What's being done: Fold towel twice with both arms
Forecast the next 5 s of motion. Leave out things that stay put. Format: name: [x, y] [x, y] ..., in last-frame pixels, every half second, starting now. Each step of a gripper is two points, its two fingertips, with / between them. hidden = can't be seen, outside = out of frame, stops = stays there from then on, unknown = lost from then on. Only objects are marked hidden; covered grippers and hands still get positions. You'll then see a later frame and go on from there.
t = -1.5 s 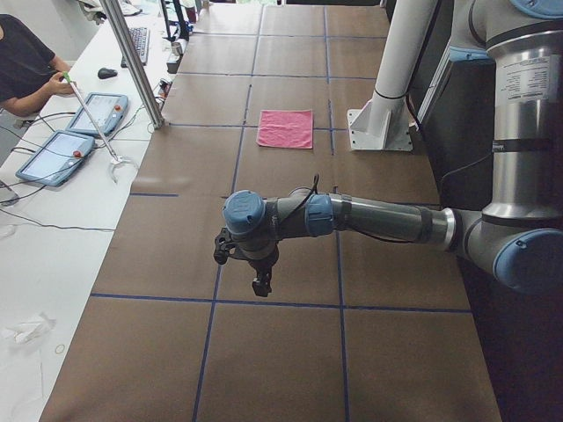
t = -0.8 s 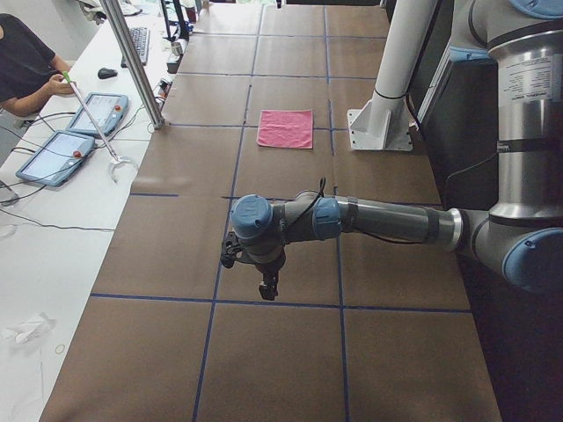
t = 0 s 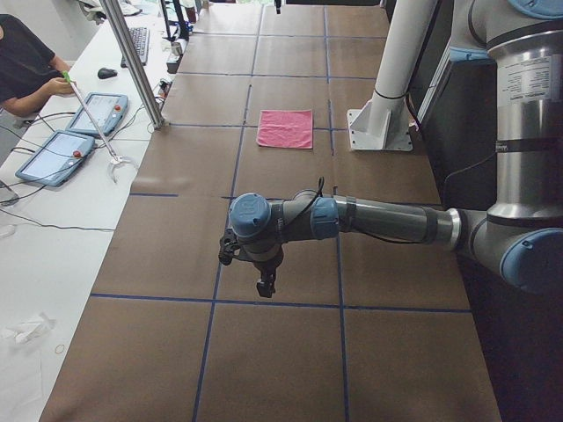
robot's left gripper: [272, 290]/[279, 260] [267, 276]/[275, 246] [266, 243]/[271, 216] [265, 216]/[267, 191] [267, 193]/[265, 172] [276, 169]/[270, 151] [282, 162]/[275, 145] [282, 160]/[276, 142] stops
robot's right gripper: [279, 15]/[277, 8] [279, 26]/[276, 19] [282, 45]/[281, 37] [294, 72]/[295, 64] [307, 98]/[310, 90] [306, 107]/[311, 99] [307, 112]/[313, 105] [310, 114]/[315, 108] stops

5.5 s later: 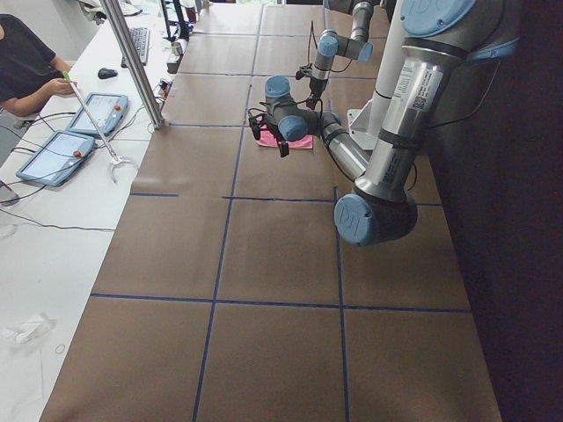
robot's left gripper: [283, 156]/[276, 139] [288, 149]/[279, 132] [308, 148]/[297, 133] [315, 148]/[305, 134] [314, 149]/[305, 136] [314, 150]/[305, 138] [313, 149]/[304, 137] [312, 148]/[305, 139] [312, 149]/[306, 140] [312, 148]/[307, 141] [311, 146]/[309, 144]

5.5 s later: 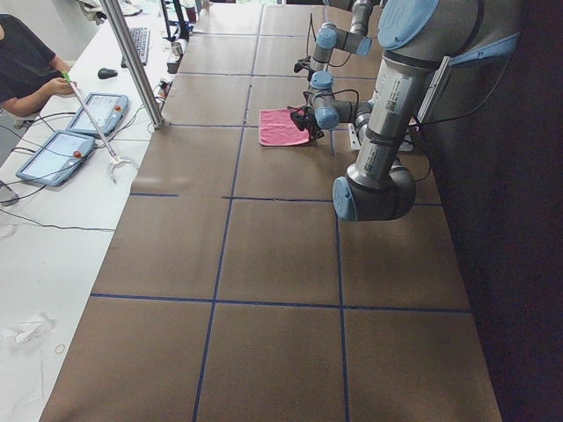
pink and grey towel: [285, 127] [285, 125] [281, 124] [276, 125] [274, 127] stops
robot's left gripper: [311, 141]/[310, 141] [311, 130]/[311, 129] [289, 128]/[289, 128] [275, 134]/[275, 134] [270, 137]/[270, 137] [261, 141]/[259, 138] [267, 139]/[257, 126] [279, 140]/[266, 129] [286, 143]/[273, 133] [289, 144]/[276, 135] [289, 147]/[277, 138]
robot's right gripper: [308, 106]/[308, 106] [309, 99]/[309, 99] [289, 94]/[289, 94] [271, 98]/[271, 98] [266, 103]/[266, 103] [262, 105]/[264, 104] [257, 101]/[266, 97] [254, 91]/[265, 85] stops

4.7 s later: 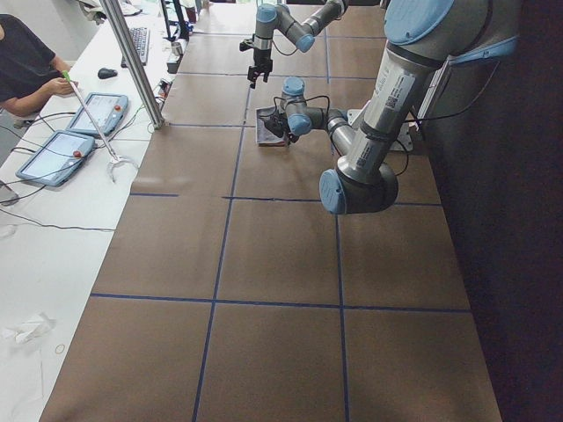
pink and grey towel: [271, 127] [271, 127] [271, 127] [271, 127] [269, 123] [269, 120] [271, 118] stops
robot's left gripper: [289, 145]/[276, 136] [288, 147]/[277, 139] [283, 143]/[283, 143] [281, 141]/[281, 141] [272, 127]/[271, 127] [272, 108]/[272, 108] [278, 99]/[278, 99] [284, 102]/[279, 89] [278, 105]/[273, 86] [261, 141]/[262, 122] [236, 189]/[245, 171]
robot's right gripper: [253, 89]/[265, 83] [254, 89]/[265, 83] [254, 89]/[265, 83] [254, 87]/[266, 81] [253, 70]/[264, 66] [251, 64]/[263, 60] [253, 64]/[264, 60] [252, 62]/[264, 58] [251, 51]/[261, 47] [252, 39]/[259, 34] [258, 31]/[263, 25]

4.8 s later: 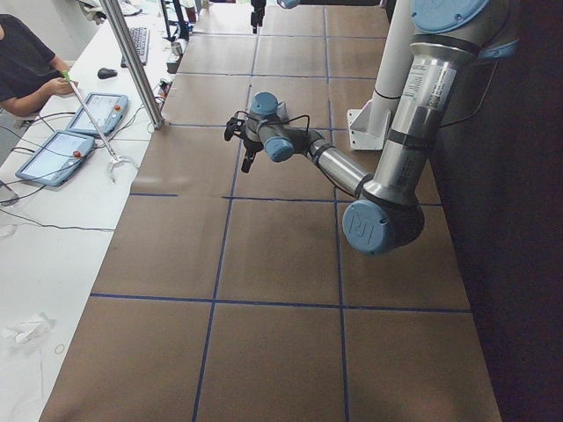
robot's left gripper: [246, 171]/[252, 153] [224, 227]/[238, 208] [219, 278]/[236, 252] [249, 310]/[259, 279] [258, 308]/[265, 276] [256, 305]/[263, 273] [256, 298]/[264, 266] [253, 295]/[260, 263] [252, 298]/[260, 265] [256, 297]/[264, 265] [264, 302]/[270, 269]
robot's right gripper: [255, 34]/[261, 28] [263, 21]/[267, 15] [273, 15]/[275, 9] [275, 15]/[276, 10] [268, 9]/[269, 3] [274, 5]/outside [279, 6]/outside stops

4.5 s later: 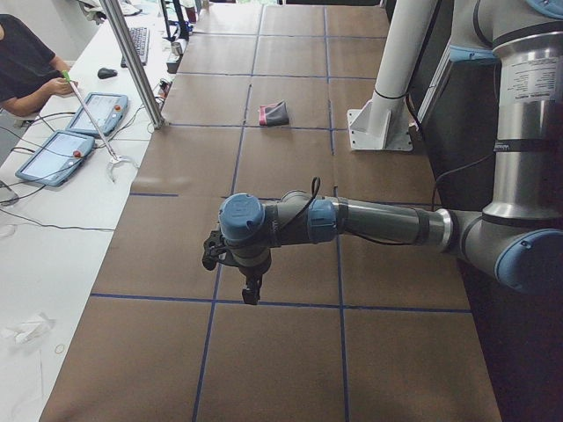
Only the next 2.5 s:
robot's left gripper: [256, 297]/[264, 265] [264, 302]/[270, 269] [264, 302]/[270, 269] [263, 304]/[270, 271] [263, 312]/[270, 279] [265, 312]/[271, 279]

